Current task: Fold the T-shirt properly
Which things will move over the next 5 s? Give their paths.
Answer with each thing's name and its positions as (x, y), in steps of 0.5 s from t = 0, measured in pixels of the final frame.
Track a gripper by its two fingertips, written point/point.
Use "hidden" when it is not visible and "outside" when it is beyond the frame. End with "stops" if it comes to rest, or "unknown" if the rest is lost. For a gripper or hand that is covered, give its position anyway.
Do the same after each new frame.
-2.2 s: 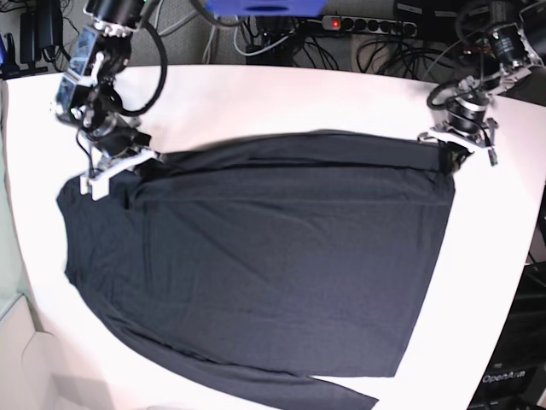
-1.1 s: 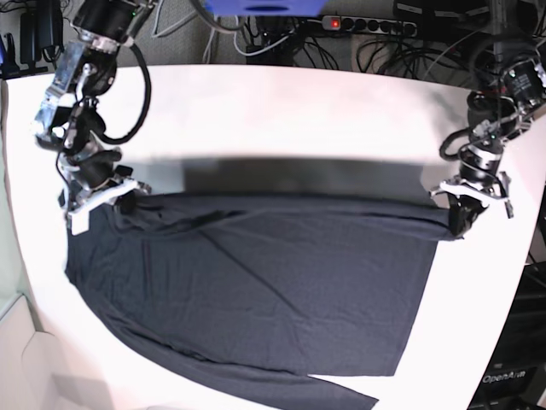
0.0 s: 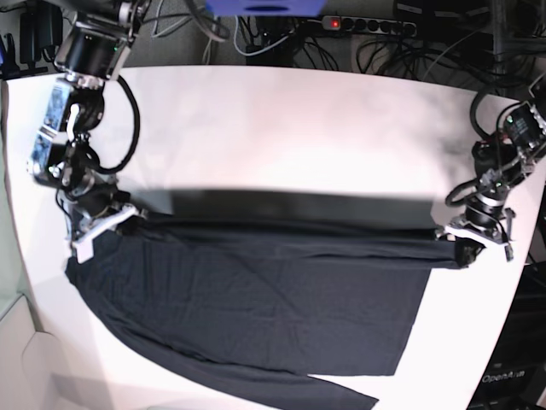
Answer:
dark long-sleeved T-shirt: (257, 295) (256, 294) (255, 293) (253, 293) (252, 293) (251, 294) (250, 294) (249, 293) (248, 292) (248, 283) (248, 261)
robot's left gripper: (462, 266)/(460, 266) (460, 267)/(459, 267) (458, 280)/(456, 281) (438, 288)/(437, 288) (440, 301)/(438, 301) (434, 306)/(432, 307) (446, 285)/(418, 289) (419, 287)/(419, 287) (415, 276)/(415, 276) (424, 252)/(424, 252) (430, 215)/(430, 215)
robot's right gripper: (133, 233)/(131, 232) (129, 249)/(127, 248) (139, 252)/(137, 251) (138, 248)/(136, 248) (138, 248)/(136, 248) (137, 248)/(136, 248) (145, 249)/(126, 245) (126, 235)/(124, 235) (117, 227)/(115, 227) (110, 213)/(109, 213) (104, 175)/(103, 175)

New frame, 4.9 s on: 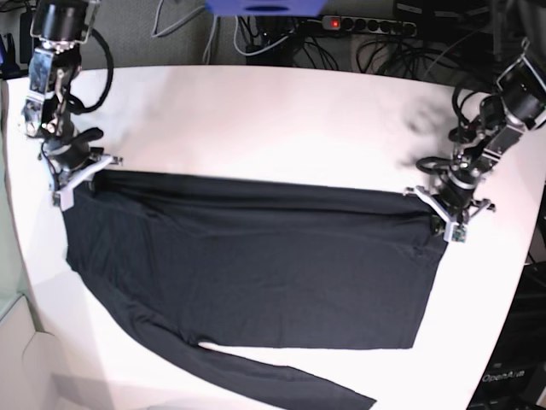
dark long-sleeved T-shirt: (248, 266) (247, 238) (247, 217) (249, 204) (250, 196) (253, 193) (255, 193) (255, 193) (253, 191) stops
robot's left gripper: (430, 220)/(430, 220) (429, 175)/(429, 175) (437, 141)/(437, 141) (439, 131)/(439, 131) (445, 120)/(445, 119) (446, 118)/(446, 118) (445, 126)/(445, 126) (441, 125)/(441, 125) (447, 118)/(419, 105) (454, 110)/(425, 97) (477, 118)/(447, 106)
robot's right gripper: (104, 184)/(103, 184) (103, 151)/(102, 151) (101, 124)/(100, 124) (98, 116)/(96, 116) (98, 102)/(97, 102) (100, 108)/(98, 108) (95, 124)/(94, 124) (95, 125)/(94, 125) (90, 129)/(89, 129) (92, 140)/(85, 141) (92, 140)/(85, 140)

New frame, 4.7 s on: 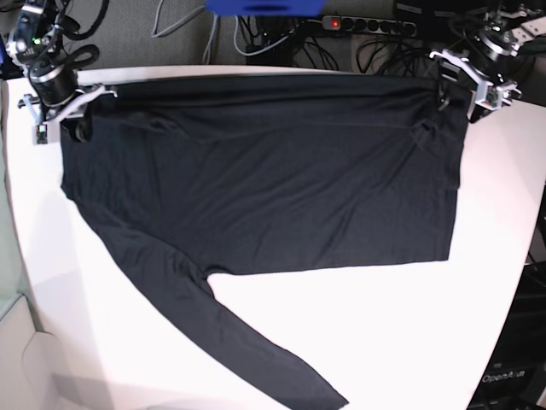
robot's left gripper: (469, 115)/(440, 102) (477, 124)/(447, 113) (460, 137)/(428, 126) (465, 151)/(432, 139) (478, 238)/(445, 238) (465, 266)/(435, 266) (467, 257)/(438, 257) (450, 268)/(422, 268) (449, 265)/(421, 266) (449, 265)/(421, 266) (434, 266)/(427, 266)
robot's right gripper: (92, 140)/(85, 140) (92, 139)/(85, 140) (93, 138)/(86, 139) (88, 147)/(81, 148) (93, 241)/(73, 245) (113, 257)/(95, 258) (115, 266)/(97, 267) (127, 259)/(109, 261) (127, 255)/(109, 257) stops

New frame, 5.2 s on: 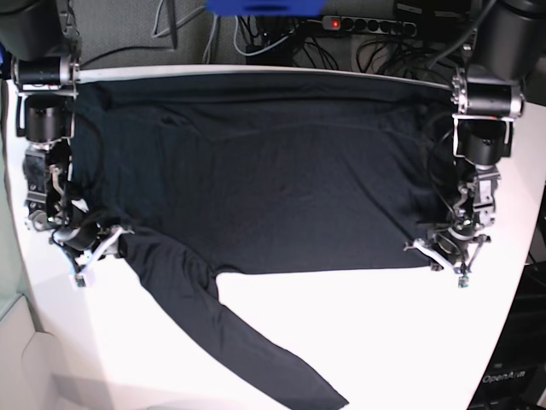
dark long-sleeved T-shirt: (259, 187) (259, 187) (259, 187) (259, 187) (259, 187) (259, 187) (258, 185) (256, 176) (257, 170) (257, 164) (258, 158)
robot's left gripper: (431, 266)/(429, 266) (431, 266)/(429, 266) (430, 266)/(428, 266) (429, 266)/(428, 266) (424, 267)/(422, 267) (423, 268)/(421, 268) (415, 280)/(413, 280) (436, 253)/(434, 252) (455, 231)/(453, 231) (456, 225)/(455, 225) (459, 203)/(458, 202)
robot's right gripper: (127, 255)/(109, 257) (127, 256)/(109, 258) (120, 259)/(104, 257) (135, 256)/(118, 255) (149, 246)/(139, 247) (142, 246)/(140, 246) (138, 230)/(136, 231) (117, 244)/(115, 244) (106, 220)/(104, 221) (107, 200)/(105, 201) (109, 180)/(107, 181)

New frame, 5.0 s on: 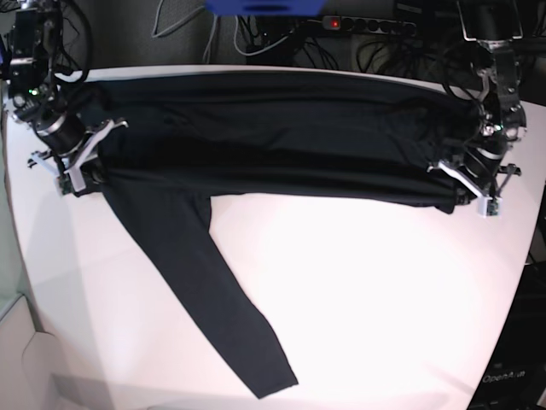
robot's left gripper: (459, 203)/(458, 202) (456, 188)/(454, 188) (457, 184)/(455, 184) (459, 178)/(457, 178) (459, 177)/(458, 177) (470, 176)/(468, 176) (476, 178)/(449, 180) (485, 183)/(456, 186) (484, 169)/(458, 173) stops
robot's right gripper: (109, 180)/(107, 181) (113, 160)/(111, 161) (107, 151)/(105, 152) (108, 148)/(106, 149) (113, 142)/(98, 150) (113, 142)/(98, 150) (114, 142)/(99, 149) (112, 151)/(97, 159) (115, 157)/(100, 164) (114, 152)/(100, 156) (99, 167)/(86, 169)

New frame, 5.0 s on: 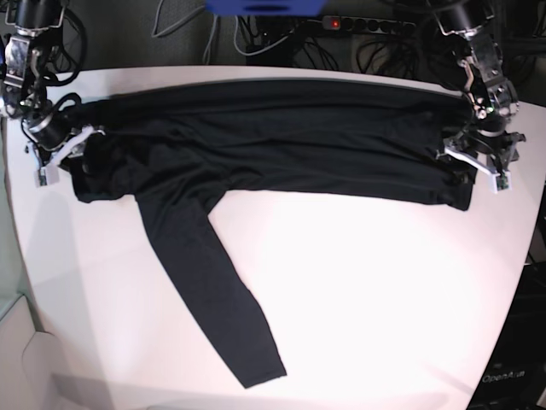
robot's left gripper: (484, 171)/(458, 176) (485, 174)/(459, 179) (489, 181)/(461, 185) (495, 194)/(467, 198) (495, 181)/(467, 185) (501, 172)/(473, 176) (506, 170)/(478, 175) (506, 170)/(478, 175) (519, 175)/(491, 181) (519, 176)/(491, 181) (516, 169)/(488, 175)
robot's right gripper: (99, 167)/(86, 169) (71, 163)/(58, 163) (80, 165)/(66, 167) (79, 193)/(63, 196) (134, 257)/(117, 263) (173, 286)/(154, 289) (192, 279)/(174, 280) (189, 273)/(187, 273) (215, 268)/(214, 268) (275, 226)/(274, 227) (317, 157)/(316, 158)

